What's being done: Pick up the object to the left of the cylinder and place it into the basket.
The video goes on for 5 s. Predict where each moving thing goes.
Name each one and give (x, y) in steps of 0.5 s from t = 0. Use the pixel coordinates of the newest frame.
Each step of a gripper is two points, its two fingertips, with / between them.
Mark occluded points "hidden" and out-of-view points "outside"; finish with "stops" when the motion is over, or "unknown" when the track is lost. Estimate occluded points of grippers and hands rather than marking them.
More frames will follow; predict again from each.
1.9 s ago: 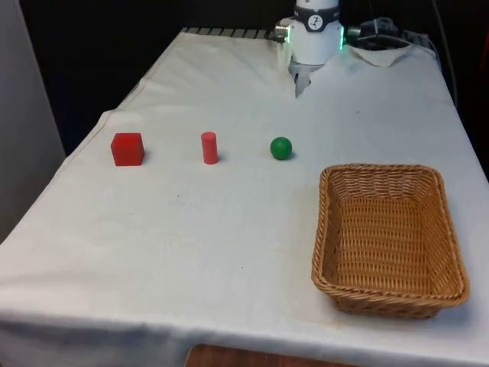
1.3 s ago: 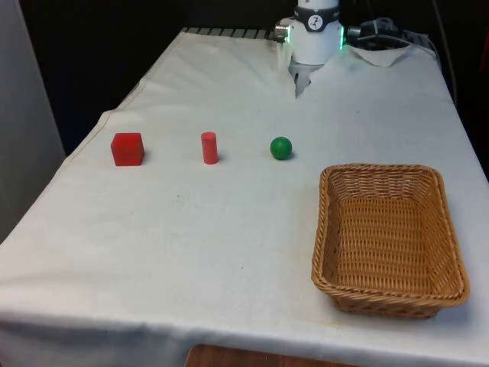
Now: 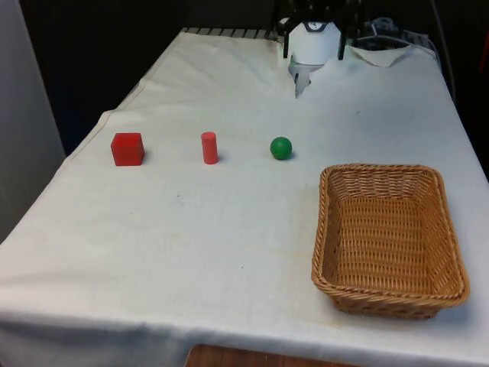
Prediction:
black robot gripper: (285, 57)/(341, 59) (271, 77)/(324, 79) (259, 95)/(309, 98) (258, 113)/(307, 117) (256, 128)/(303, 132) (255, 137)/(301, 141) (255, 145)/(301, 147) (257, 152)/(295, 153) (262, 156)/(289, 156) stops

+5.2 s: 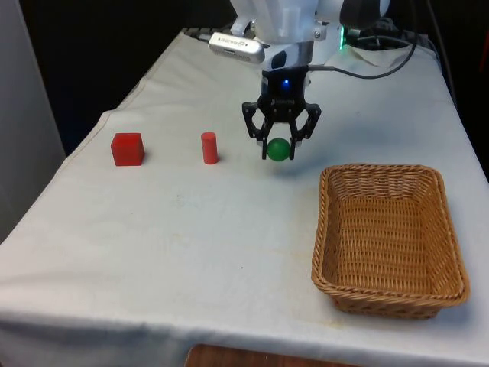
green ball: (278, 149) (282, 144) (296, 138) (318, 148) (340, 172) (363, 199) (376, 216) (394, 241) (408, 247) (419, 252) (419, 252)
black robot gripper: (264, 158)/(292, 159) (267, 154)/(296, 154) (280, 149)/(311, 149) (301, 159)/(334, 159) (322, 183)/(356, 183) (344, 209)/(378, 210) (356, 226)/(390, 227) (351, 226)/(411, 226) (352, 215)/(413, 215) (354, 201)/(414, 200) (354, 175)/(414, 173)

